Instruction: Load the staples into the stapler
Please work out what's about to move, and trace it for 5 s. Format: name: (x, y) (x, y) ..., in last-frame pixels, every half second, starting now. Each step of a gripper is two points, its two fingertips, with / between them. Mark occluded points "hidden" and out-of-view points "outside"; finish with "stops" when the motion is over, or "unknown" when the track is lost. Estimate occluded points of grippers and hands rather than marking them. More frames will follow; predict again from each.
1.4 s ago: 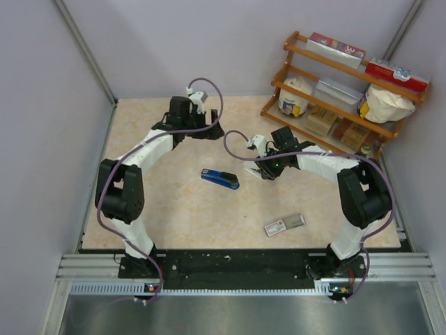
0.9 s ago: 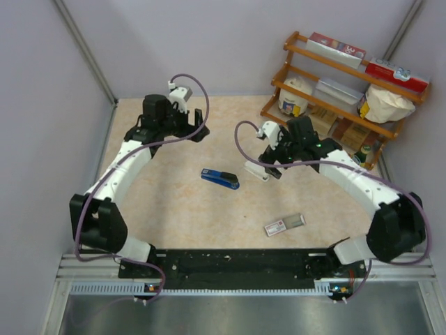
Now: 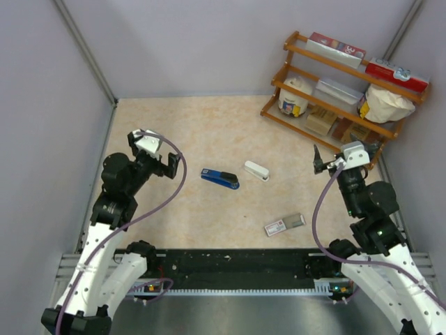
robot's left gripper: (156, 140)/(181, 153) (162, 169)/(183, 178) (163, 161)/(185, 167) (149, 158)/(172, 159) stops
robot's right gripper: (316, 143)/(350, 133) (302, 172)/(327, 162) (304, 167)/(330, 162) (309, 169)/(334, 168) stops

